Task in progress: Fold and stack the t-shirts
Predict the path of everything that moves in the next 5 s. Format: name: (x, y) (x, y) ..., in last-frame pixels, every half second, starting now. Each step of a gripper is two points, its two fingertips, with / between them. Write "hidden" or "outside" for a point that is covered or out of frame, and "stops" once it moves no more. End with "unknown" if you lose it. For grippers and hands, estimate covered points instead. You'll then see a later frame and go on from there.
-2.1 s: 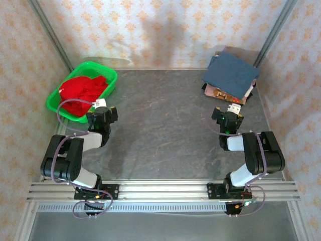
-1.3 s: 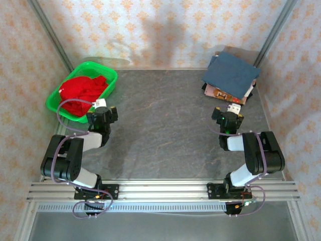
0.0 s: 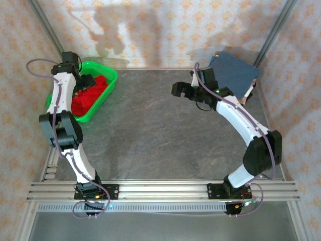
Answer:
red t-shirt: (82, 94) (82, 94) (82, 94) (84, 93) (90, 75) (119, 71) (143, 92) (166, 100) (169, 105) (164, 125) (163, 125)
robot's left gripper: (77, 93)/(92, 85) (87, 98)/(96, 89) (92, 96)/(96, 92) (90, 82)/(90, 82) (86, 24)/(86, 24) outside (202, 60)/(202, 60) (207, 54)/(207, 54) (152, 53)/(152, 53) (133, 109)/(133, 109) (127, 107)/(127, 107)
robot's right gripper: (174, 90)/(189, 94) (163, 102)/(178, 105) (163, 102)/(178, 105) (162, 100)/(177, 103) (162, 95)/(176, 100) (178, 84)/(191, 91) (197, 91)/(210, 101) (206, 94)/(218, 105) (202, 91)/(210, 103) (173, 114)/(182, 120) (163, 151)/(172, 147)

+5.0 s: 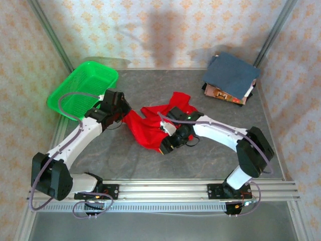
red t-shirt: (163, 125) (162, 124) (161, 123) (160, 122) (159, 116) (147, 105) (136, 95) (125, 84) (133, 105) (142, 112) (153, 115)
robot's left gripper: (127, 107)/(127, 107) (123, 102)/(123, 102) (122, 105)/(122, 105) (119, 105)/(119, 105) (117, 98)/(117, 98) (107, 58)/(107, 58) (95, 10)/(95, 10) (100, 15)/(100, 15) (152, 101)/(152, 101) (179, 90)/(179, 90) (189, 101)/(198, 95)
robot's right gripper: (163, 152)/(172, 147) (162, 155)/(168, 148) (159, 154)/(164, 148) (164, 147)/(165, 147) (176, 119)/(176, 119) (192, 81)/(192, 81) (201, 31)/(201, 31) (217, 48)/(217, 48) (204, 96)/(209, 99) (189, 95)/(192, 103) (213, 85)/(216, 92)

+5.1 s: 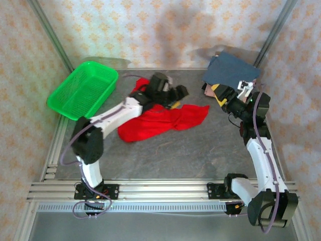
red t-shirt: (154, 115) (154, 115) (154, 115) (154, 115) (154, 115) (154, 115) (154, 115) (154, 115) (153, 117) (152, 120) (150, 124)
robot's left gripper: (179, 101)/(189, 94) (118, 115)/(125, 104) (115, 120)/(120, 112) (122, 111)/(123, 110) (115, 118)/(118, 114) (118, 122)/(120, 118) (119, 119)/(121, 115) (124, 119)/(124, 118) (129, 114)/(129, 114) (122, 147)/(122, 147) (119, 164)/(120, 163)
robot's right gripper: (213, 87)/(216, 94) (197, 101)/(202, 109) (196, 102)/(202, 110) (196, 102)/(202, 110) (196, 101)/(202, 110) (194, 104)/(201, 114) (194, 105)/(201, 115) (193, 106)/(201, 116) (194, 105)/(202, 114) (195, 109)/(203, 118) (195, 112)/(204, 120)

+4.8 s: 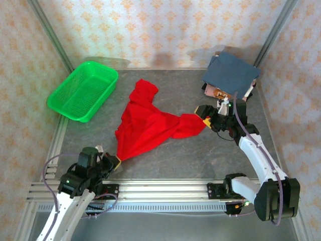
red t-shirt: (150, 124) (149, 125) (150, 126) (150, 125) (153, 122) (154, 123) (154, 124) (153, 124) (154, 124) (156, 124) (158, 123)
robot's left gripper: (120, 161)/(120, 161) (112, 161)/(117, 155) (116, 155)/(122, 148) (122, 144)/(122, 144) (116, 133)/(116, 133) (120, 130)/(120, 130) (114, 139)/(121, 130) (121, 159)/(127, 151) (125, 159)/(128, 152) (125, 159)/(128, 154) (129, 143)/(129, 143)
robot's right gripper: (196, 112)/(204, 120) (186, 121)/(197, 128) (188, 127)/(201, 131) (195, 123)/(195, 123) (202, 121)/(202, 121) (204, 125)/(204, 125) (203, 126)/(203, 126) (202, 126)/(202, 126) (202, 127)/(202, 127) (202, 132)/(203, 132) (203, 131)/(213, 135)

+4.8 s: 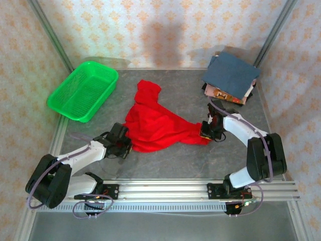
red t-shirt: (157, 124) (159, 123) (156, 124) (158, 115) (157, 95) (156, 103) (158, 122) (159, 125) (159, 125) (159, 125) (157, 120)
robot's left gripper: (130, 147)/(130, 147) (121, 142)/(121, 142) (115, 150)/(115, 150) (115, 135)/(115, 135) (102, 73)/(102, 73) (104, 108)/(104, 108) (105, 147)/(105, 147) (104, 154)/(104, 154) (104, 156)/(104, 156) (104, 152)/(104, 152) (102, 145)/(102, 145)
robot's right gripper: (202, 136)/(205, 137) (212, 122)/(222, 128) (210, 131)/(217, 137) (212, 118)/(212, 118) (229, 54)/(229, 54) (222, 101)/(222, 101) (214, 146)/(214, 146) (220, 139)/(226, 145) (214, 146)/(219, 151) (213, 135)/(218, 139) (214, 131)/(214, 132)

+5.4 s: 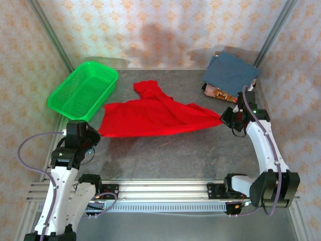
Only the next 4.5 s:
red t-shirt: (154, 115) (160, 124) (159, 127) (158, 127) (158, 127) (158, 127) (158, 127) (157, 121) (153, 93) (154, 72)
robot's left gripper: (97, 135)/(97, 135) (93, 132)/(93, 132) (100, 136)/(100, 136) (100, 133)/(100, 133) (101, 129)/(101, 129) (101, 131)/(101, 131) (100, 131)/(100, 131) (97, 123)/(97, 123) (75, 71)/(75, 71) (46, 30)/(46, 30)
robot's right gripper: (224, 120)/(224, 121) (226, 130)/(227, 130) (214, 124)/(215, 125) (206, 110)/(213, 114) (215, 141)/(220, 146) (214, 144)/(217, 147) (213, 144)/(215, 146) (218, 120)/(218, 120) (244, 56)/(244, 56) outside/(295, 0)

